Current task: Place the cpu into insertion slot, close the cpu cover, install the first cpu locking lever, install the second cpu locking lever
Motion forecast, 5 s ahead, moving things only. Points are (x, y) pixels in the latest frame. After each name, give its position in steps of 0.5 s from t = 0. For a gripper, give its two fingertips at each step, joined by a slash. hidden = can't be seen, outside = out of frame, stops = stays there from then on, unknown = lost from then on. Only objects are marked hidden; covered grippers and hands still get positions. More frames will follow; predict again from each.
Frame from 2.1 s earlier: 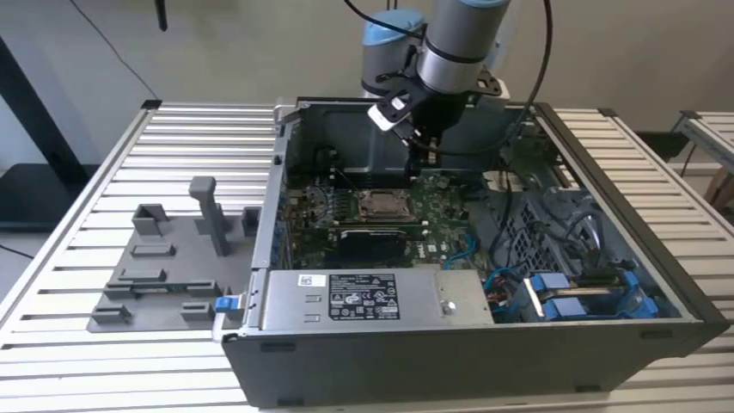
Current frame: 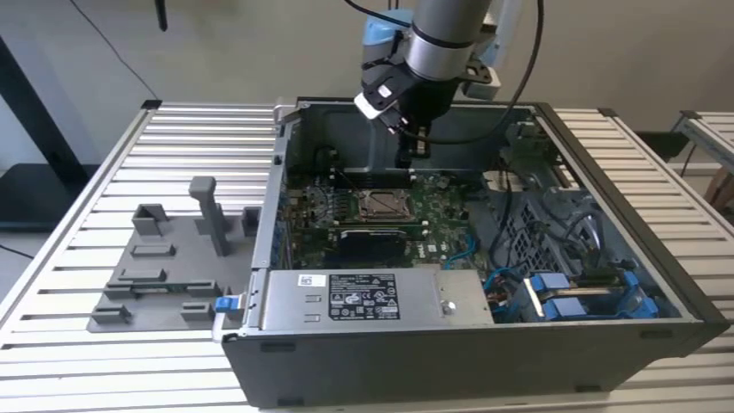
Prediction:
gripper: (402, 167)/(402, 166) (397, 166)/(397, 165) (393, 165)/(393, 165) (391, 166)/(391, 165) (387, 165)/(387, 165) (379, 164)/(379, 164) (375, 164)/(375, 163) (368, 162)/(368, 162) (362, 161)/(362, 161) (355, 160)/(355, 160) (349, 159)/(349, 159)

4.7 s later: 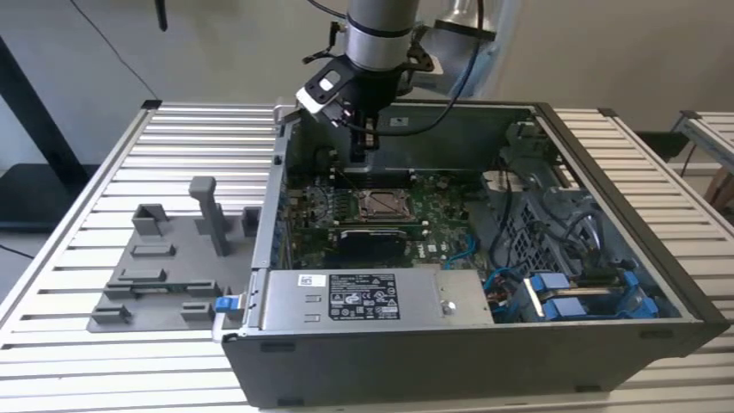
gripper: (352, 160)/(352, 159) (347, 158)/(347, 158) (342, 157)/(342, 157) (338, 157)/(338, 156) (335, 157)/(335, 156) stops

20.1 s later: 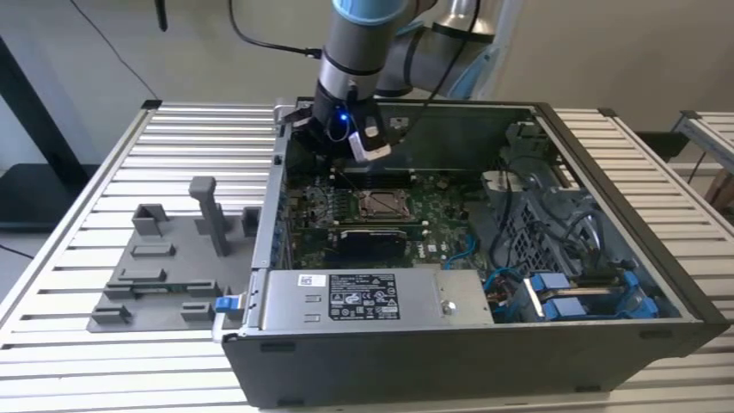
thin metal cpu locking lever: (347, 181) (347, 181) (348, 181) (350, 180) (353, 178) (355, 177) (361, 177) (367, 177) (372, 179) stops
gripper: (325, 169)/(325, 169) (327, 169)/(327, 169) (330, 169)/(329, 169) (333, 168)/(332, 168) (337, 166)/(336, 166) (342, 163)/(341, 163) (349, 161)/(348, 161) (355, 160)/(354, 160) (362, 160)/(362, 160) stops

